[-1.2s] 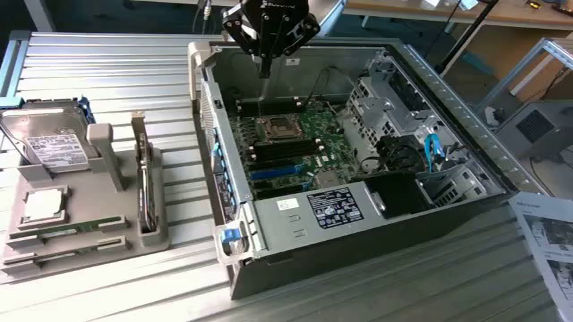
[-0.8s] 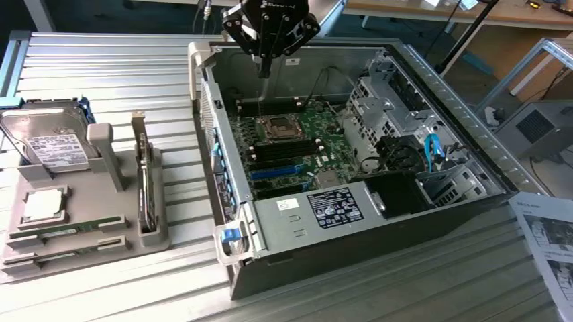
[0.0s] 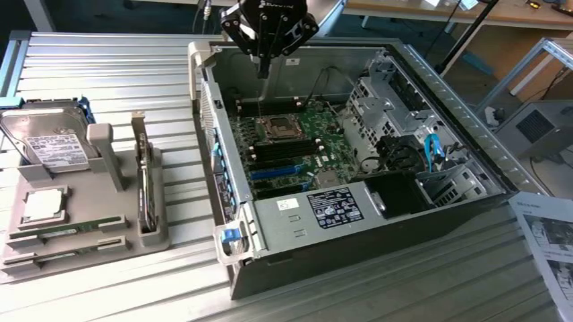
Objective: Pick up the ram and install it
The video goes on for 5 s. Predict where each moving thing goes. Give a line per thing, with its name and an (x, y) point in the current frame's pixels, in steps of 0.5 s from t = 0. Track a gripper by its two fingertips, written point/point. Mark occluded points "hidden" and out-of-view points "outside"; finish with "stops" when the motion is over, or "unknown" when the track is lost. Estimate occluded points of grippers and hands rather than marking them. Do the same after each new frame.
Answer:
gripper: (261, 76)/(261, 76) (258, 76)/(258, 76) (256, 76)/(255, 76) (252, 76)/(252, 76) (249, 77)/(248, 77) (243, 77)/(243, 77) (235, 78)/(234, 78) (228, 78)/(228, 78) (220, 78)/(220, 78) (212, 79)/(212, 79) (204, 79)/(204, 79)

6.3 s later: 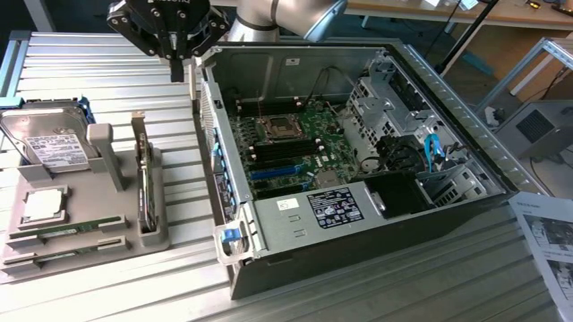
gripper: (180, 81)/(180, 81) (168, 82)/(167, 82) (160, 82)/(159, 82) (151, 83)/(151, 83) (139, 84)/(139, 84) (124, 86)/(123, 86) (108, 87)/(108, 87) (93, 89)/(92, 89) (79, 91)/(78, 91) stops

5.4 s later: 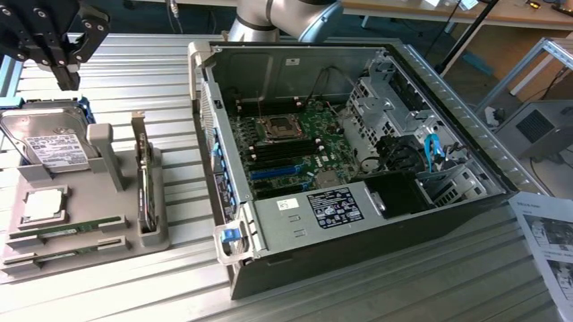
gripper: (75, 91)/(74, 91) (74, 91)/(73, 91) (71, 91)/(70, 91) (70, 91)/(70, 91) (70, 92)/(70, 92) (70, 94)/(69, 94) (70, 94)/(69, 94) (70, 96)/(69, 96) (68, 100)/(67, 100) (63, 103)/(62, 103) (60, 105)/(60, 105)

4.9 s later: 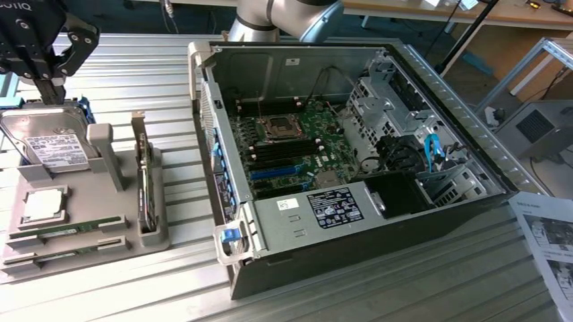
gripper: (60, 105)/(60, 105) (60, 106)/(60, 106) (60, 107)/(59, 107) (59, 111)/(59, 111) (59, 114)/(58, 114) (59, 114)/(58, 114) (59, 114)/(58, 114) (59, 116)/(58, 116) stops

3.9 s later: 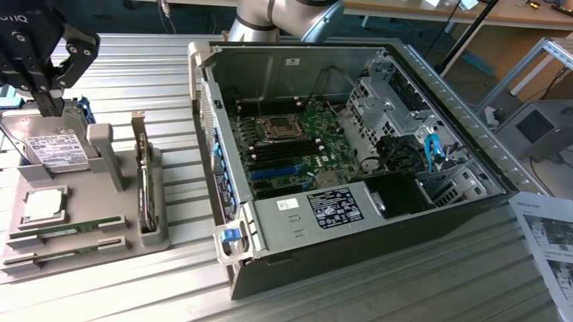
gripper: (59, 117)/(58, 117) (59, 118)/(58, 118) (58, 118)/(58, 118) (58, 118)/(58, 118) (58, 119)/(58, 119) (57, 123)/(56, 123) (56, 127)/(56, 127) stops

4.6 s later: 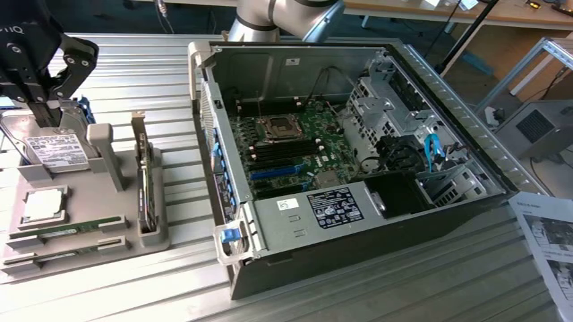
gripper: (56, 127)/(56, 127) (56, 131)/(55, 131) (55, 135)/(55, 135) (54, 140)/(54, 140) (54, 144)/(53, 144) (54, 144)/(53, 144) (54, 148)/(53, 148) (53, 153)/(53, 153) (54, 160)/(53, 160) (56, 166)/(55, 166) (57, 171)/(57, 171)

